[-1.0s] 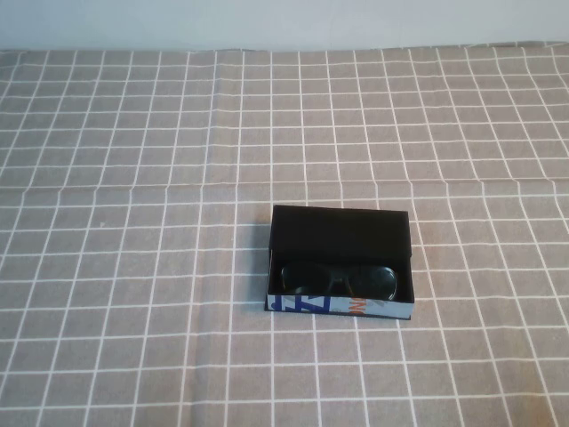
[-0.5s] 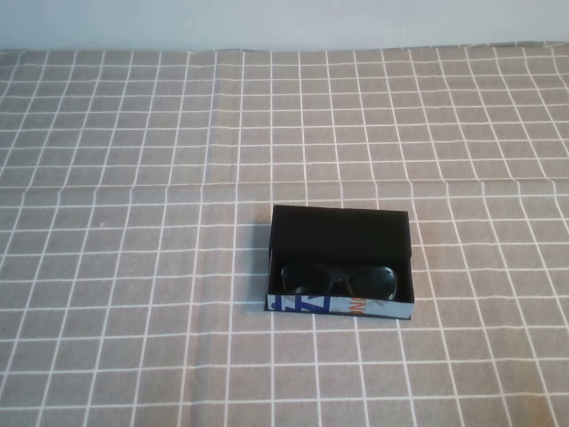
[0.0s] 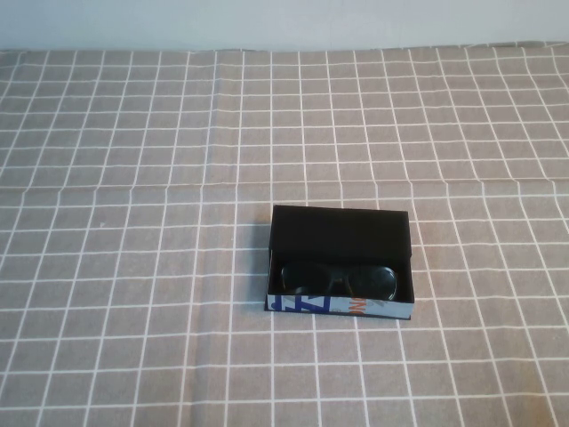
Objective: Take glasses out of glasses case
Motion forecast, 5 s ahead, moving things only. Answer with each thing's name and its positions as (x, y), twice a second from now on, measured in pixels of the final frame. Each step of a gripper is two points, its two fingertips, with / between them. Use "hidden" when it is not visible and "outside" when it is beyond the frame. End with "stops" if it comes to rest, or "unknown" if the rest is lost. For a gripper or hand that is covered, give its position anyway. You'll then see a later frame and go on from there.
black-framed glasses: (339, 282) (339, 282) (339, 282) (339, 282) (339, 282) (339, 282) (340, 292) (340, 292) (340, 292) (349, 262) (383, 191)
robot's right gripper: outside outside outside outside outside (459, 217)/(459, 217) (356, 279)/(357, 259) (338, 292)/(341, 267) (336, 298)/(338, 274) (335, 267)/(336, 264) (373, 187)/(376, 186)

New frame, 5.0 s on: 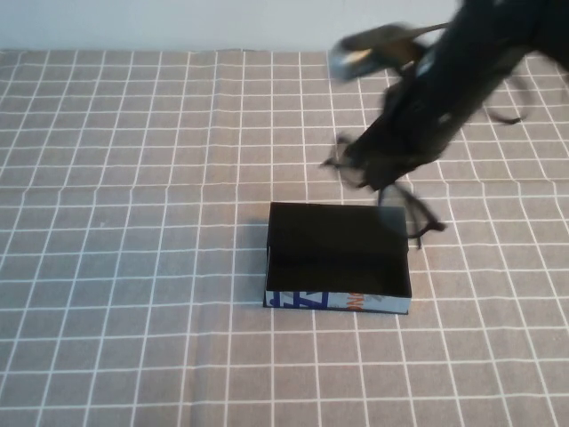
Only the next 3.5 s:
black-framed glasses: (383, 191) (490, 258) (487, 307) (485, 314) stops
robot's right gripper: (373, 187)/(376, 186) (492, 254)/(496, 254) (487, 300)/(491, 301) (478, 290)/(504, 291) outside outside outside outside

